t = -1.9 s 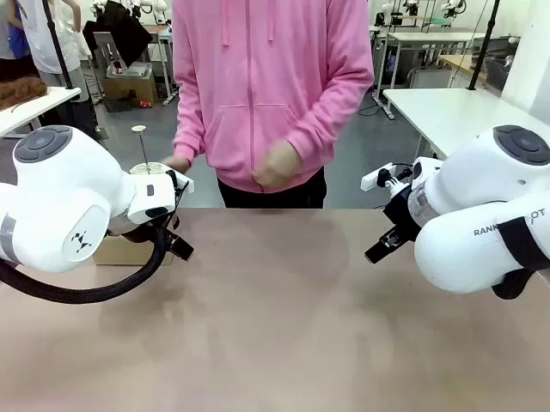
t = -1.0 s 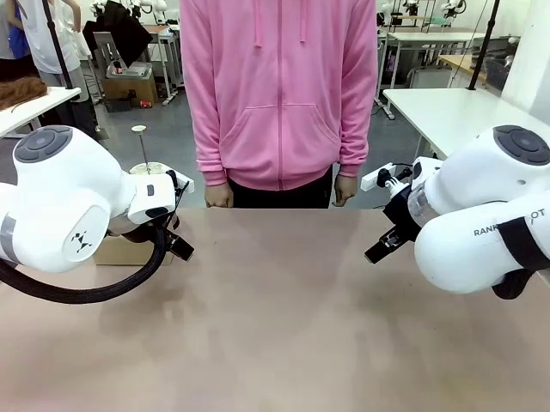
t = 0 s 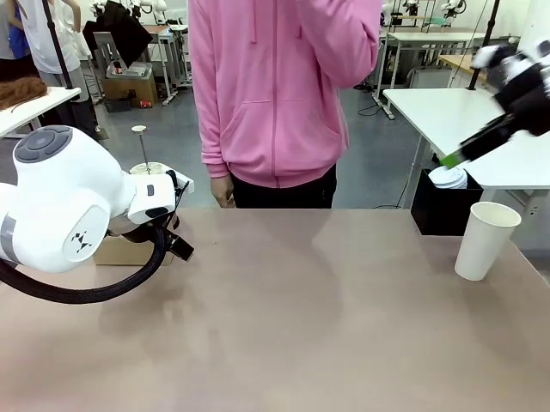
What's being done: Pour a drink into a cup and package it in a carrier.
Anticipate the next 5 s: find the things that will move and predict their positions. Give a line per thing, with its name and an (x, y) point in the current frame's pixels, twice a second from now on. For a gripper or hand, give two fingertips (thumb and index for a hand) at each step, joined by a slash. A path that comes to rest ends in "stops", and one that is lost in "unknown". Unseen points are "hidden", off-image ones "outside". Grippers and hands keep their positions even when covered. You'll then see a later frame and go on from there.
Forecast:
hand on the left: (232, 203)/(229, 209) (202, 189)/(201, 195) (171, 174)/(174, 181) (152, 166)/(158, 173) (152, 165)/(158, 173) (152, 165)/(158, 173) (152, 165)/(158, 173) (153, 165)/(159, 173) (154, 166)/(160, 174) (155, 166)/(160, 174) (163, 167)/(167, 176)
hand on the right: outside outside outside (112, 150)/(104, 148) (116, 157)/(107, 153) (119, 162)/(109, 156) (123, 166)/(111, 159) (128, 171)/(114, 164) (132, 173)/(116, 168) (133, 174)/(115, 169) (136, 173)/(120, 170)
robot's right gripper: (462, 149)/(443, 163) (479, 146)/(468, 157) (491, 142)/(485, 153) (536, 163)/(543, 180) (528, 205)/(537, 224) (522, 205)/(530, 224) (509, 216)/(517, 235) (496, 226)/(505, 245) (484, 227)/(493, 246) (465, 230)/(474, 249) (463, 231)/(471, 248)

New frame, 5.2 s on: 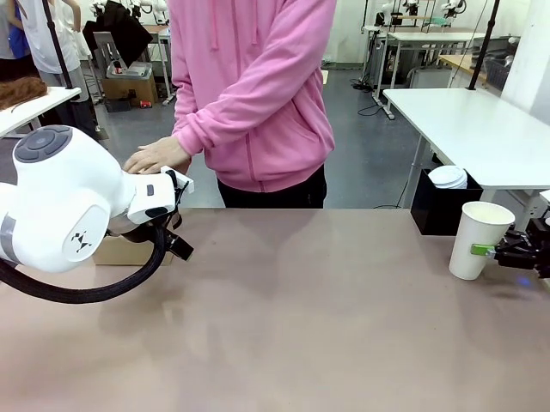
white paper cup: (479, 240) (473, 230) (402, 189) (351, 171) (335, 184) stops
glass French press: (159, 194) (192, 166) (211, 131) (226, 116) (241, 130) (277, 138) (292, 143) (295, 145) (299, 146) stops
hand on the left: (168, 167)/(171, 177) (198, 142)/(199, 153) (206, 104)/(207, 117) (214, 86)/(214, 102) (227, 98)/(226, 115) (266, 107)/(264, 122) (288, 112)/(284, 125) (300, 113)/(294, 125) (311, 113)/(303, 124) (317, 111)/(309, 123) (322, 109)/(313, 120)
hand on the right: (137, 173)/(124, 170) (175, 141)/(161, 139) (202, 98)/(187, 94) (225, 78)/(208, 73) (250, 90)/(232, 86) (283, 88)/(284, 96) (296, 89)/(309, 105) (303, 92)/(319, 113) (310, 95)/(327, 119) (314, 95)/(330, 120) (317, 94)/(332, 121)
robot's right gripper: (463, 231)/(470, 247) (455, 218)/(460, 234) (396, 167)/(387, 176) (337, 167)/(325, 174) (332, 177)/(320, 186) stops

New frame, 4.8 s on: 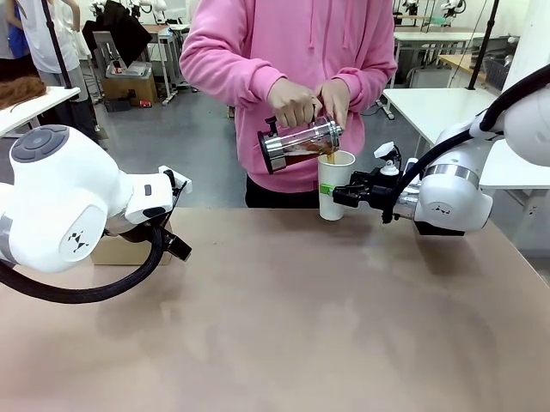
white paper cup: (334, 185) (334, 185) (334, 185) (334, 185) (334, 185) (334, 185) (334, 185) (334, 185) (338, 176) (344, 163) (346, 163)
glass French press: (300, 144) (303, 144) (306, 141) (298, 151) (254, 162) (215, 173) (185, 183) (156, 193) (144, 197) stops
hand on the left: (319, 110)/(311, 121) (326, 108)/(317, 119) (332, 106)/(326, 118) (308, 115)/(301, 128) (255, 128)/(249, 140) (229, 147)/(224, 159) (227, 171)/(221, 181) (225, 196)/(218, 202) (248, 201)/(245, 212) (289, 194)/(292, 213) (320, 190)/(328, 212)
hand on the right: (315, 94)/(331, 120) (319, 94)/(333, 121) (321, 95)/(336, 121) (306, 98)/(324, 120) (257, 116)/(251, 125) (258, 134)/(245, 137) (297, 149)/(292, 152) (337, 164)/(339, 167) (376, 158)/(381, 164) (415, 139)/(421, 150) (406, 101)/(414, 116)
robot's right gripper: (332, 178)/(321, 187) (332, 178)/(321, 187) (332, 178)/(321, 187) (332, 178)/(321, 187) (332, 178)/(321, 188) (332, 178)/(321, 188) (332, 178)/(321, 188) (332, 178)/(321, 188) (332, 178)/(321, 188) (335, 171)/(324, 180) (343, 155)/(332, 164)

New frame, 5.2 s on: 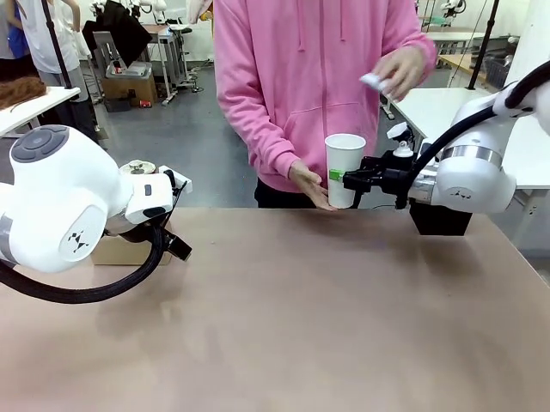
white paper cup: (344, 171) (343, 169) (342, 170) (341, 172) (342, 172) (342, 172) (343, 172) (346, 164) (366, 131) (395, 119) (396, 123)
glass French press: (144, 197) (144, 197) (144, 197) (144, 197) (144, 197) (144, 197) (144, 197) (152, 195) (212, 178) (349, 144) (411, 128)
white plastic lid: (378, 85) (349, 129) (344, 140) (344, 141) (345, 140) (345, 140) (345, 140) (349, 131) (370, 91) (402, 71) (403, 75)
hand on the left: (327, 191)/(336, 209) (329, 170)/(340, 209) (329, 164)/(339, 210) (329, 162)/(338, 211) (325, 160)/(334, 214) (273, 160)/(282, 203) (192, 160)/(198, 183) (151, 159)/(159, 170) (214, 150)/(216, 160) (334, 127)/(330, 139) (386, 121)/(384, 134)
hand on the right: (373, 76)/(383, 92) (339, 117)/(342, 135) (329, 130)/(337, 143) (325, 136)/(340, 143) (325, 130)/(356, 146) (330, 133)/(359, 151) (337, 146)/(351, 157) (342, 159)/(345, 167) (344, 174)/(343, 180) (351, 159)/(349, 167) outside
robot's right gripper: (341, 163)/(330, 172) (341, 162)/(329, 171) (341, 161)/(330, 170) (341, 163)/(330, 172) (341, 162)/(330, 171) (341, 162)/(330, 171) (341, 162)/(330, 171) (342, 159)/(330, 168) (365, 112)/(352, 122) (389, 108)/(376, 119) (391, 112)/(377, 124)

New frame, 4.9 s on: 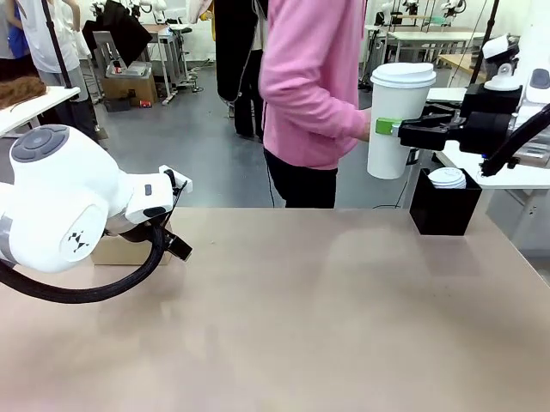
glass French press: (406, 134) (431, 104) (442, 91) (457, 94) (476, 94) hidden hidden hidden hidden hidden hidden
brown cardboard cup carrier: (129, 230) (129, 230) (129, 230) (129, 230) (129, 230) (129, 230) (129, 230) (129, 230) (130, 229) (160, 220) (218, 235)
white lidded paper cup: hidden hidden hidden (100, 221) (100, 221) (100, 221) (100, 221) (100, 221) (100, 219) (128, 209) (185, 222)
hand on the left: (386, 121)/(384, 134) outside outside (453, 78)/(451, 89) (473, 81)/(470, 92) (476, 86)/(471, 97) (478, 89)/(473, 99) outside (369, 126)/(361, 133) (340, 118)/(335, 124) (306, 116)/(301, 122)
robot's left gripper: (188, 258)/(160, 239) (188, 258)/(160, 239) (186, 255)/(158, 236) (170, 201)/(133, 186) (140, 158)/(96, 151) (123, 179)/(100, 178) (116, 180)/(111, 180) (116, 182)/(115, 182) (117, 182)/(116, 182) (132, 149)/(131, 149) (208, 170)/(207, 170)

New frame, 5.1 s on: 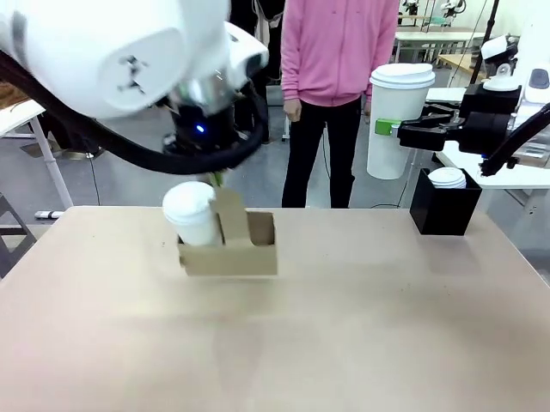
white paper cup: (396, 124) (396, 124) (396, 124) (394, 126) (376, 147) (353, 179) (349, 190) (330, 203) (304, 226) (298, 239) (295, 251)
white plastic lid: (403, 76) (403, 76) (403, 76) (401, 78) (381, 100) (355, 135) (351, 147) (331, 162) (304, 187) (299, 203) (296, 215)
brown cardboard cup carrier: (229, 238) (252, 275) (262, 283) stops
white lidded paper cup: (197, 224) (225, 260) (236, 270) stops
hand on the left: (299, 116)/(295, 122) outside outside outside outside outside (227, 163)/(223, 170) (238, 174)/(233, 178) (234, 190)/(228, 193) (221, 203)/(215, 208) (216, 205)/(210, 211)
hand on the right: (365, 114)/(367, 122) (339, 121)/(342, 127) (328, 130)/(331, 136) (326, 139)/(328, 144) (315, 145)/(318, 150) (306, 148)/(309, 153) (319, 152)/(322, 158) (335, 166)/(339, 172) (339, 182)/(342, 189) (335, 188)/(335, 194) (332, 195)/(330, 201)
robot's left gripper: (222, 183)/(221, 183) (262, 232)/(261, 232) (267, 237)/(266, 237) (276, 238)/(253, 236) (275, 217)/(243, 216) (221, 185)/(181, 179) (191, 198)/(160, 187) (170, 210)/(147, 195) (126, 227)/(115, 203) (117, 230)/(109, 205) (117, 229)/(110, 204)
robot's right gripper: (390, 112)/(376, 124) (390, 112)/(377, 124) (390, 112)/(377, 124) (391, 112)/(377, 124) (367, 134)/(360, 148) (336, 171)/(343, 187) (336, 176)/(345, 193) (314, 192)/(324, 210) (286, 216)/(300, 237) (282, 226)/(296, 248) (279, 237)/(292, 259)

